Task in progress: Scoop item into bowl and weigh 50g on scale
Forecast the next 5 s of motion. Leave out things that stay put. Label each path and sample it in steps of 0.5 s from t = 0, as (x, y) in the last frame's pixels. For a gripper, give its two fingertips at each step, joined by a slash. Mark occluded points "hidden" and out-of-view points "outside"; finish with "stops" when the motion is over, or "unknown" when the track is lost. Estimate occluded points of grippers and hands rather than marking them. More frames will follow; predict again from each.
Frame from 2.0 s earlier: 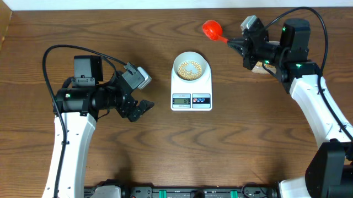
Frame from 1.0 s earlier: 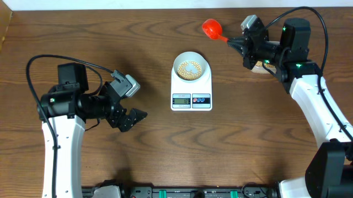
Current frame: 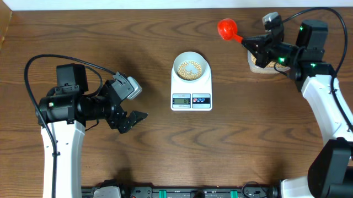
red plastic scoop: (230, 31) (240, 42) (270, 46) hidden hidden hidden hidden (271, 57) (273, 59) (276, 60) (279, 60)
robot's right gripper: (244, 42)/(244, 42) (252, 50)/(252, 50) (279, 54)/(279, 54) (283, 64)/(283, 64) (283, 62)/(283, 62) (278, 66)/(278, 66) (266, 68)/(266, 68) (268, 68)/(268, 68) (274, 68)/(274, 68) (282, 68)/(282, 68) (286, 67)/(286, 67)

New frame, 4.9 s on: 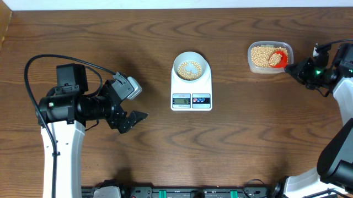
red plastic scoop: (279, 60) (276, 58) (265, 52) (254, 46) (236, 42) (212, 46) (200, 52) (199, 54) (197, 55) stops
robot's right gripper: (287, 68)/(287, 68) (288, 66)/(288, 66) (287, 62)/(287, 62) (276, 54)/(276, 54) (247, 50)/(247, 50) (225, 53)/(225, 53) (213, 59)/(213, 59) (211, 63)/(211, 63) stops

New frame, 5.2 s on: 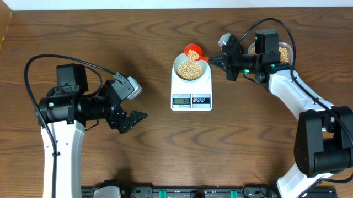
red plastic scoop: (196, 53) (195, 56) (195, 55) (195, 55) (194, 55) (194, 53) (207, 45) (265, 37) (279, 52) (270, 55) (273, 58)
robot's right gripper: (210, 60)/(210, 60) (209, 62)/(209, 62) (209, 60)/(209, 60) (209, 60)/(209, 60) (209, 61)/(209, 61) (209, 59)/(209, 59) (212, 53)/(212, 53) (276, 56)/(276, 56) (281, 64)/(281, 64) (268, 64)/(268, 64) (279, 65)/(279, 65)

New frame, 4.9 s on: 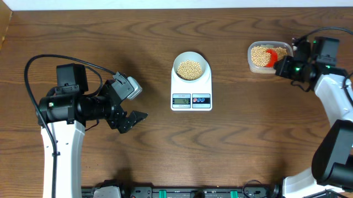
red plastic scoop: (271, 58) (278, 57) (278, 54) (268, 47) (226, 43) (206, 47) (200, 51) (200, 51) (200, 50) stops
robot's right gripper: (276, 65)/(276, 65) (287, 64)/(287, 64) (289, 62)/(289, 62) (278, 56)/(278, 56) (239, 51)/(239, 51) (220, 55)/(220, 55) (214, 59)/(214, 59) stops

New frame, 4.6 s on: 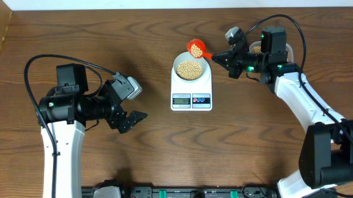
red plastic scoop: (199, 50) (197, 49) (196, 49) (196, 49) (196, 49) (196, 48) (212, 41) (257, 46) (274, 50) (281, 48) (258, 50)
robot's right gripper: (213, 57)/(213, 57) (211, 58)/(211, 58) (210, 57)/(210, 57) (210, 57)/(210, 57) (210, 57)/(210, 57) (210, 56)/(210, 56) (228, 49)/(228, 49) (269, 56)/(269, 56) (285, 60)/(285, 60) (283, 59)/(283, 59) (248, 49)/(248, 49)

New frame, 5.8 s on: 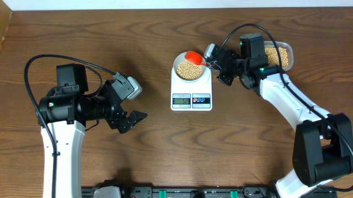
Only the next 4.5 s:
red plastic scoop: (196, 59) (192, 62) (192, 63) (191, 65) (188, 66) (188, 66) (189, 66) (190, 65) (197, 61) (195, 54)
robot's right gripper: (208, 65)/(208, 65) (204, 68)/(204, 68) (204, 70)/(204, 70) (202, 73)/(202, 73) (200, 71)/(200, 71) (200, 70)/(200, 70) (202, 73)/(202, 73) (202, 71)/(202, 71) (211, 66)/(211, 66) (209, 60)/(209, 60)

